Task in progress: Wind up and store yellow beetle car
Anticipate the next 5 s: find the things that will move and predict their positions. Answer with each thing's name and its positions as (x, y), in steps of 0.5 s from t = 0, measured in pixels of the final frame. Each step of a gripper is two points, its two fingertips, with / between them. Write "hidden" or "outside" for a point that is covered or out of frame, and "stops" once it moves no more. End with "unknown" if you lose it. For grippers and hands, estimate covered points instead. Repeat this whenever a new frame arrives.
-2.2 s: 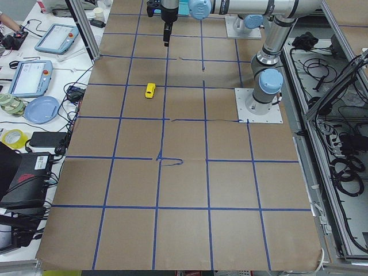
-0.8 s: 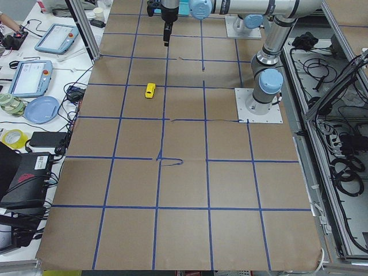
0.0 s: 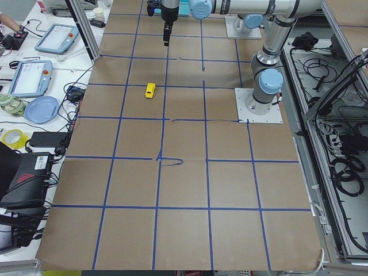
robot's left gripper: (167, 46)/(169, 34) (167, 46)/(169, 34) (167, 46)/(169, 34) (167, 46)/(169, 34) (167, 46)/(169, 34) (167, 46)/(169, 35) (167, 46)/(169, 35) (167, 46)/(169, 35) (167, 46)/(169, 35) (165, 48)/(168, 36) (160, 57)/(165, 46)

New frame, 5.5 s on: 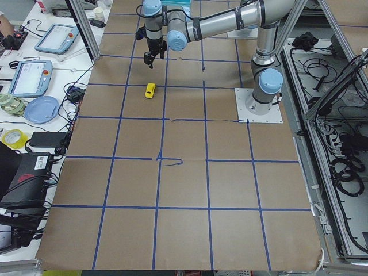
yellow beetle toy car: (150, 90) (150, 90) (150, 90) (150, 90) (150, 90) (151, 91) (151, 91) (151, 92) (150, 98) (149, 106) (151, 95)
robot's left gripper: (152, 68)/(162, 59) (146, 75)/(160, 70) (143, 84)/(157, 81) (143, 90)/(157, 88) (143, 87)/(157, 88) (147, 86)/(160, 87) (147, 87)/(160, 88) (148, 88)/(157, 89) (148, 96)/(155, 97) (147, 104)/(154, 104) (147, 112)/(154, 112)

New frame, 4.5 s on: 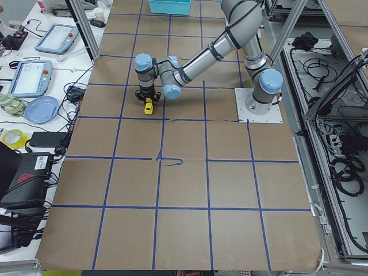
yellow beetle toy car: (149, 106) (151, 94) (152, 81) (154, 68) hidden hidden hidden (157, 18) stops
robot's left gripper: (147, 104)/(154, 105) (147, 112)/(154, 112) (143, 112)/(157, 112) (142, 109)/(157, 109) (144, 92)/(159, 91) (148, 67)/(163, 63) (155, 57)/(167, 48) (166, 49)/(169, 38) (169, 44)/(170, 33) stops
robot's right gripper: outside outside outside outside outside outside outside outside (164, 7)/(153, 5) (163, 13)/(151, 12) (164, 17)/(154, 16)

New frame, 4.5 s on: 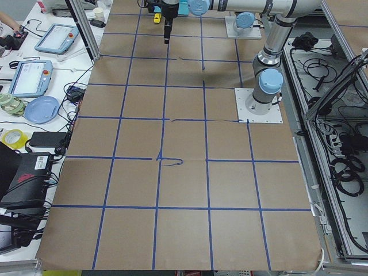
robot's right gripper: (163, 13)/(152, 12) (164, 17)/(154, 16) (162, 17)/(156, 17) (160, 11)/(154, 10) outside outside outside (175, 0)/(169, 0) outside outside outside

